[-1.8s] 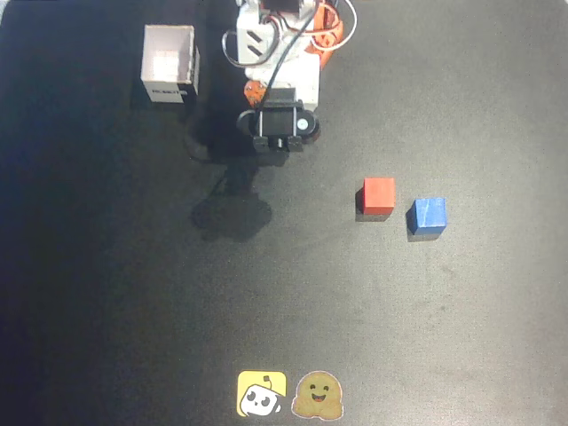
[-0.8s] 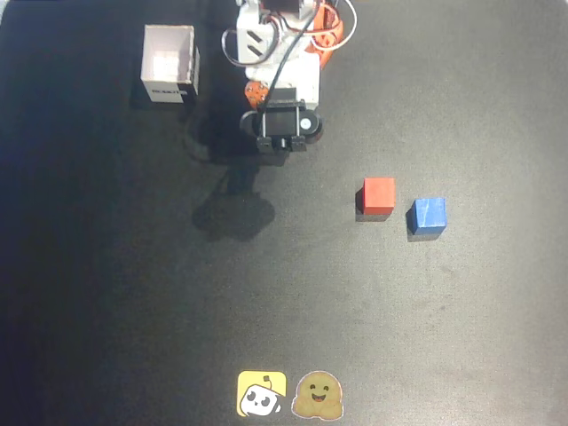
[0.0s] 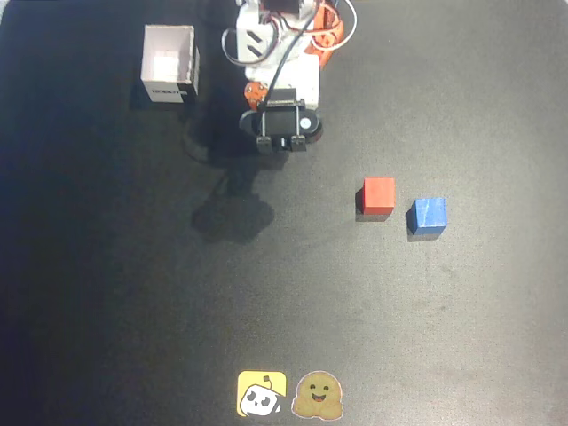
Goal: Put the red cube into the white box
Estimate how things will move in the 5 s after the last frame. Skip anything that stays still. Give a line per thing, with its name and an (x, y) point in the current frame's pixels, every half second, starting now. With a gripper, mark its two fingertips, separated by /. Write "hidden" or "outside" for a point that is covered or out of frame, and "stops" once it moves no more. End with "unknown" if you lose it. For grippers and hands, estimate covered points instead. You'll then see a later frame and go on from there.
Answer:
gripper: (286, 150)/(286, 150) (283, 154)/(281, 154) (331, 185)/(325, 185) (366, 206)/(346, 209) (377, 215)/(355, 218) (380, 209)/(356, 214) (400, 197)/(374, 204) (400, 199)/(367, 208) (404, 201)/(371, 211) (395, 188)/(365, 191) (405, 191)/(374, 194)

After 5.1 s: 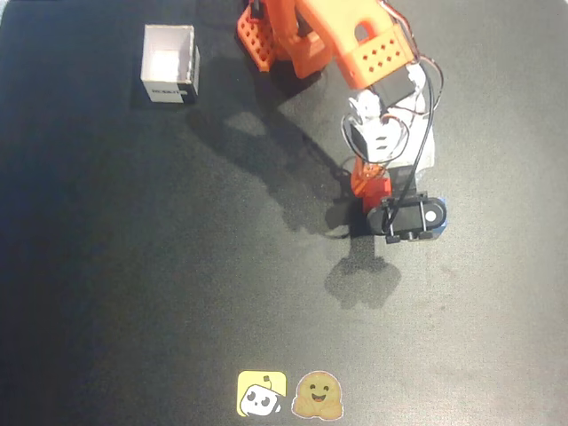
red cube: (378, 196) (378, 196) (378, 196) (378, 196) (378, 196) (373, 190) (346, 180) (266, 175) (196, 148) (166, 109) (150, 80)
gripper: (406, 191)/(375, 193) (403, 183)/(375, 185) (401, 181)/(373, 183) (400, 189)/(372, 191) (400, 199)/(373, 201) (400, 199)/(382, 200) (373, 186)/(354, 187) (294, 194)/(275, 194) (222, 182)/(203, 177) (181, 148)/(163, 140) (159, 102)/(141, 92)

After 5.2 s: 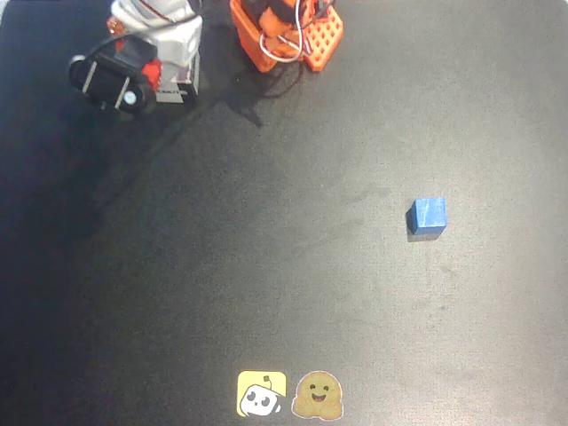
red cube: (146, 71) (154, 47) (166, 48) (171, 59) hidden hidden hidden (173, 67) stops
gripper: (158, 85)/(141, 75) (167, 60)/(151, 49) (182, 61)/(167, 50) (177, 61)/(161, 49) (174, 61)/(157, 48) (160, 77)/(160, 77) (196, 153)/(195, 153) (270, 168)/(270, 168) (281, 144)/(280, 144) stops

